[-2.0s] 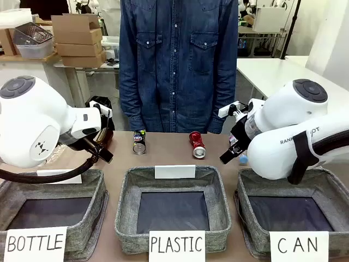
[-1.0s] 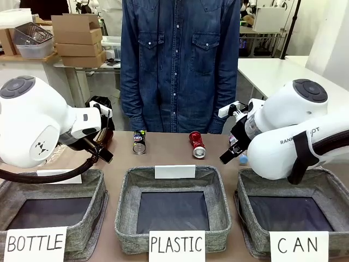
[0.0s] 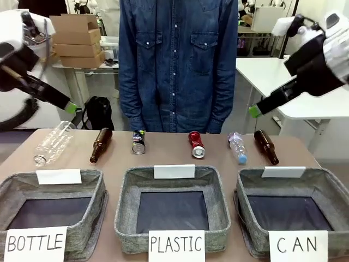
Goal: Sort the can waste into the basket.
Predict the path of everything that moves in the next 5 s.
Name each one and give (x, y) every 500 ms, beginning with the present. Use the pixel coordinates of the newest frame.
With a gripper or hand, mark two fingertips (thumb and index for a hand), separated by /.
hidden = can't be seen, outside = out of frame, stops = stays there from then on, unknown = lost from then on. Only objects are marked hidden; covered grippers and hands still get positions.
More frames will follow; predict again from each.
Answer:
large clear plastic bottle: (55, 143) (55, 143) (55, 143) (55, 143) (55, 143) (55, 144) (90, 121) (152, 45) (169, 24) (179, 158) (174, 206)
hand on the left: outside outside outside outside (75, 122)/(56, 123) (71, 141)/(44, 138) (105, 115)/(77, 120) (149, 41)/(155, 58) (159, 24)/(177, 44) (174, 136)/(176, 151) (181, 202)/(167, 212)
robot's left gripper: (75, 111)/(51, 98) (91, 121)/(80, 116) (26, 92)/(43, 114) (6, 74)/(20, 104) (2, 71)/(22, 101) (7, 75)/(25, 105) stops
robot's right gripper: (272, 103)/(251, 114) (268, 110)/(252, 109) (298, 119)/(303, 91) (328, 111)/(338, 78) (319, 116)/(329, 82) (321, 116)/(331, 82) (313, 116)/(315, 87) (267, 132)/(254, 115) outside (317, 125)/(313, 102) (308, 129)/(303, 107)

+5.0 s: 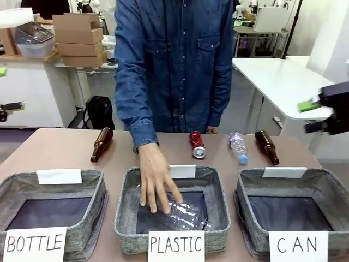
crushed red can: (197, 145) (197, 145) (197, 145) (197, 145) (197, 145) (197, 145) (197, 145) (196, 146) (195, 146) (201, 147) (224, 144)
brown glass bottle: (266, 146) (266, 146) (266, 146) (266, 146) (266, 146) (266, 146) (266, 146) (269, 144) (247, 85) (196, 20) (177, 24)
hand on the left: (181, 202)/(167, 212) (162, 101)/(160, 107) (133, 136)/(128, 142) (133, 136)/(128, 142) (136, 136)/(131, 142) (145, 134)/(141, 142) (145, 133)/(141, 141) (145, 133)/(140, 141) (145, 133)/(140, 141) (145, 133)/(140, 141) (147, 117)/(144, 127)
hand on the right: (208, 133)/(212, 139) (206, 136)/(210, 143) (195, 135)/(200, 142) (194, 135)/(199, 142) (198, 134)/(202, 141) outside (260, 121)/(269, 126) (259, 138)/(277, 140) (241, 84)/(253, 86) (206, 13)/(185, 29) (183, 24)/(166, 35)
robot's right gripper: (308, 129)/(303, 107) outside (267, 135)/(250, 122) (228, 147)/(209, 139) (226, 136)/(204, 130) (213, 139)/(192, 136) (205, 153)/(185, 151) (194, 152)/(191, 152) (195, 155)/(188, 155) (198, 160)/(198, 160) (215, 158)/(215, 158)

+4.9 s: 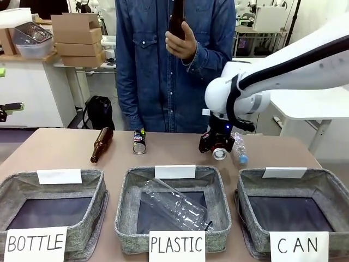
crushed red can: (217, 145) (251, 141) (264, 142) (293, 150) (294, 163) (289, 178) (283, 193) (278, 208) (274, 202) stops
brown glass bottle: (177, 23) (175, 27) (176, 31) (123, 62) (98, 98) (80, 136) (62, 174) (44, 212) stops
hand on the left: (145, 133)/(140, 141) (158, 52)/(161, 68) (170, 27)/(183, 42) (134, 62)/(128, 74) (130, 82)/(121, 93) (134, 98)/(126, 108) (138, 115)/(131, 123) (141, 131)/(136, 138) (135, 134)/(130, 141) (136, 135)/(132, 141) (139, 135)/(135, 142)
hand on the right: (184, 23)/(166, 34) (182, 26)/(165, 39) (183, 32)/(165, 44) (196, 115)/(197, 121) (201, 133)/(206, 138) (205, 134)/(210, 140) (209, 135)/(213, 142) (213, 136)/(217, 144) (202, 134)/(207, 140) stops
robot's left gripper: (5, 74)/(23, 105) (5, 74)/(23, 105) (5, 75)/(23, 105) outside/(19, 102) outside outside outside outside (6, 106)/(29, 142) (52, 107)/(66, 138) (51, 106)/(65, 137)
robot's right gripper: (212, 158)/(212, 158) (232, 155)/(232, 155) (252, 155)/(252, 155) (270, 157)/(270, 157) (304, 199)/(304, 199) (310, 197)/(301, 193) (312, 194)/(302, 189) (305, 186)/(295, 179) (277, 149)/(282, 131) (282, 121)/(308, 89) (278, 127)/(300, 96)

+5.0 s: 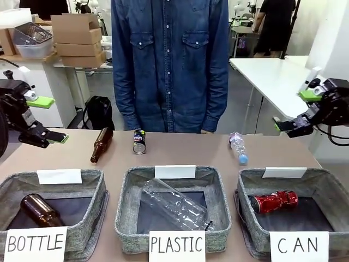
brown glass bottle: (101, 144) (101, 144) (102, 145) (116, 121) (131, 91) (132, 80) (81, 147) (67, 198) (64, 206) (60, 207) (58, 208)
brown glass bottle: (43, 212) (43, 212) (43, 212) (43, 212) (43, 212) (43, 212) (43, 212) (43, 212) (41, 213) (35, 217) (32, 219)
hand on the left: (139, 135)/(135, 142) (117, 112)/(109, 117) (113, 132)/(101, 137) (122, 115)/(111, 126) (132, 82)/(127, 96) (128, 73)/(129, 86) (89, 147)/(76, 156) (80, 184)/(77, 204) (78, 187)/(64, 192) (114, 151)/(105, 156) (135, 130)/(130, 135)
robot's left gripper: (51, 106)/(65, 137) (51, 106)/(65, 137) (67, 109)/(69, 138) (0, 96)/(4, 129) (43, 112)/(39, 141) (29, 95)/(27, 127) outside outside outside (51, 99)/(42, 129) (119, 110)/(102, 130)

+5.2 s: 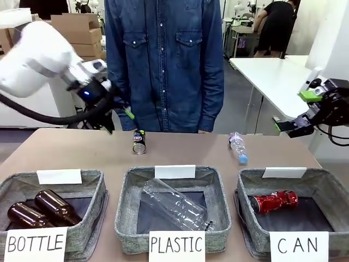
black soda can: (139, 142) (139, 142) (139, 142) (139, 141) (134, 137) (104, 123) (54, 134) (24, 158) (0, 177) hidden hidden
small water bottle with blue cap: (238, 148) (238, 148) (238, 148) (238, 148) (232, 141) (204, 100) (183, 55) (169, 133) (158, 197) (158, 210) (159, 220)
hand on the left: outside outside outside outside outside (148, 135)/(144, 142) (147, 134)/(143, 141) (144, 132)/(140, 139) (142, 131)/(138, 138) stops
hand on the right: (198, 136)/(203, 142) (201, 136)/(205, 142) (205, 136)/(209, 142) (217, 141)/(228, 145) (222, 137)/(239, 142) (202, 92)/(209, 107) (192, 56)/(173, 62) (189, 133)/(157, 134) (186, 189)/(148, 186) (183, 158)/(170, 164) (187, 128)/(190, 138)
robot's left gripper: (133, 119)/(114, 134) (147, 139)/(127, 143) (150, 146)/(135, 147) (146, 145)/(137, 146) (145, 144)/(136, 145) (116, 124)/(107, 124) (48, 150)/(45, 149) outside outside/(9, 192) outside outside

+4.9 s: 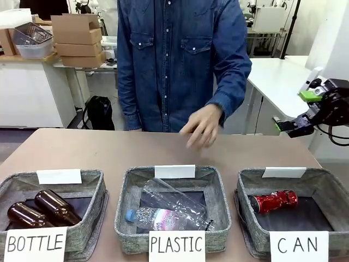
black soda can: hidden (107, 170) (243, 147) (297, 189) (295, 182) (290, 198) (304, 213) (306, 215) (304, 214) (302, 213) (301, 213)
hand on the right: (181, 133)/(188, 146) (198, 122)/(197, 127) (201, 130)/(206, 135) outside (201, 135)/(206, 141) outside outside outside outside (203, 135)/(207, 142) (203, 136)/(207, 142)
robot's left gripper: outside (114, 193)/(116, 187) (266, 150)/(259, 149) (312, 200)/(301, 195) (312, 188)/(301, 183) (316, 195)/(301, 183) (313, 189)/(291, 172) (297, 174)/(274, 161) (221, 119)/(202, 127) (99, 93)/(98, 125) (80, 87)/(83, 123)
robot's right gripper: (279, 127)/(301, 97) (292, 130)/(313, 100) outside outside outside outside outside outside (323, 143)/(331, 119) (265, 109)/(275, 72) (262, 107)/(267, 72)

